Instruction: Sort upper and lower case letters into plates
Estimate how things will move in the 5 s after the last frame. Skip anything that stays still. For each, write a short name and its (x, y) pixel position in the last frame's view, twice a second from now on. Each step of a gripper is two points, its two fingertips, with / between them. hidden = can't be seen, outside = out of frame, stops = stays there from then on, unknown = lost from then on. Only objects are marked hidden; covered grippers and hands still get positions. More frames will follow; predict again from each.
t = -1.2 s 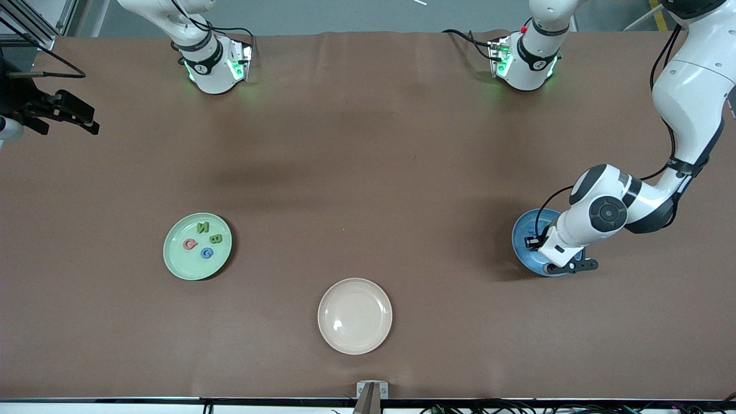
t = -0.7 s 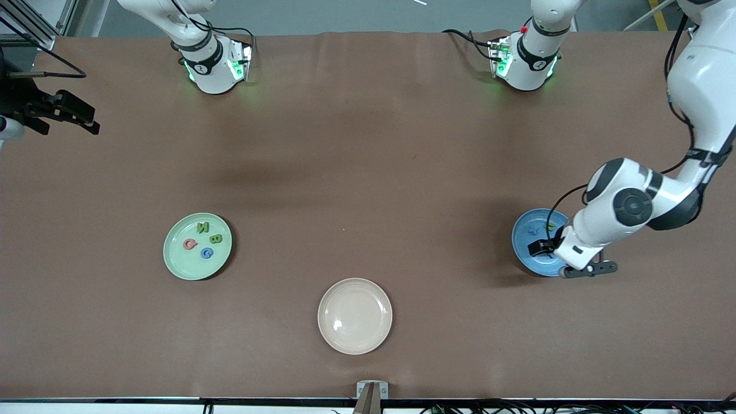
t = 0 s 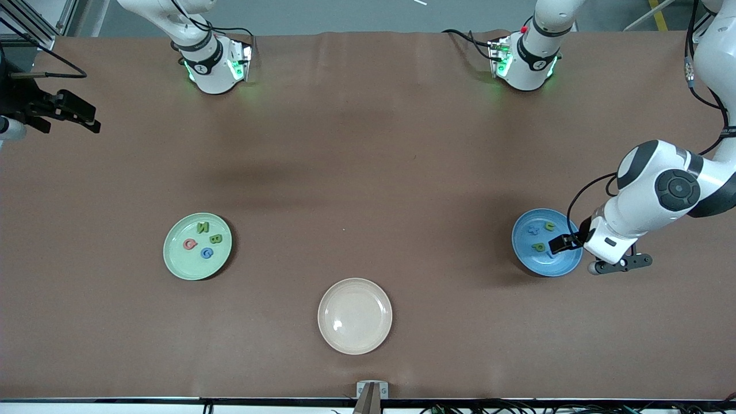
robot's left gripper: (554, 251)/(586, 245) (547, 253)/(577, 248) (544, 245)/(577, 239) (597, 228)/(633, 224) (645, 192)/(688, 188) (658, 160)/(705, 157) (652, 147)/(699, 146) (650, 150)/(697, 149) (654, 151)/(701, 149) (647, 150)/(694, 149) (650, 155)/(697, 153)

